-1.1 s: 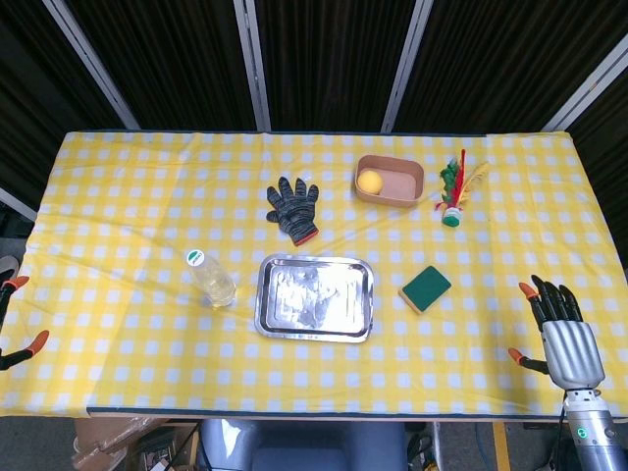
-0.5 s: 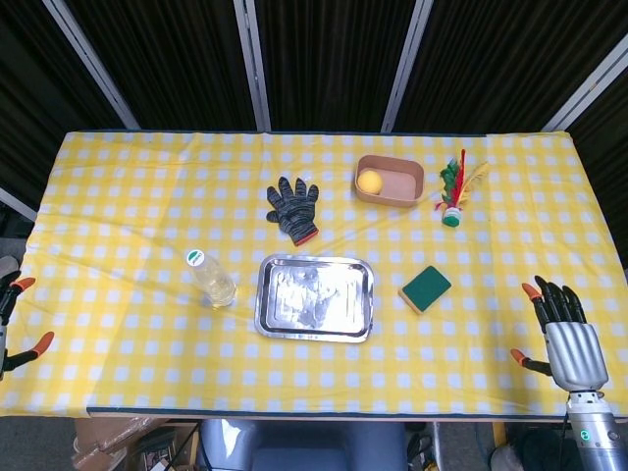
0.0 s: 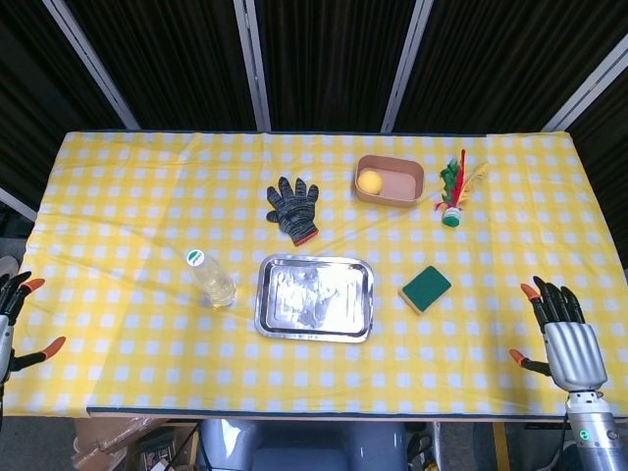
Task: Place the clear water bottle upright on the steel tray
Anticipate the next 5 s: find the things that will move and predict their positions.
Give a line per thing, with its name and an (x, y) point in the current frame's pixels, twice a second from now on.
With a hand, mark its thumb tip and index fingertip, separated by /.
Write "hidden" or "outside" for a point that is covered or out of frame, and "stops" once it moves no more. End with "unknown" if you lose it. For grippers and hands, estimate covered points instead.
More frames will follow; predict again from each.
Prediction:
clear water bottle: (213, 281) (213, 281) (213, 281) (213, 281) (215, 281) (223, 280) (235, 279) (270, 273) (306, 272) (289, 271) (281, 271)
left robot hand: (65, 338)/(44, 281) (114, 306)/(88, 250) (168, 309)/(150, 251) (200, 305)/(185, 249) (225, 301)/(215, 256) (238, 294)/(231, 263) (250, 293)/(243, 263) (283, 290)/(278, 258) (321, 292)/(315, 257) (303, 292)/(297, 257) (295, 292)/(290, 255)

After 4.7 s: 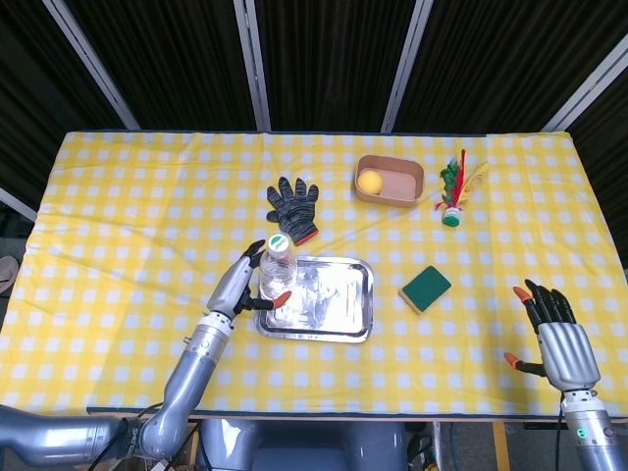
clear water bottle: (278, 272) (283, 271) (277, 272) (300, 285) (271, 281) (249, 282) (276, 293) (262, 279) (291, 273) (308, 280) (314, 291)
left robot hand: (290, 292)/(286, 257) (297, 291)/(293, 254) (291, 291)/(286, 256) (313, 304)/(311, 271) (285, 301)/(285, 267) (263, 300)/(261, 267) (289, 312)/(287, 278) (275, 298)/(272, 265) (304, 290)/(298, 258) (320, 297)/(315, 265) (326, 307)/(323, 274)

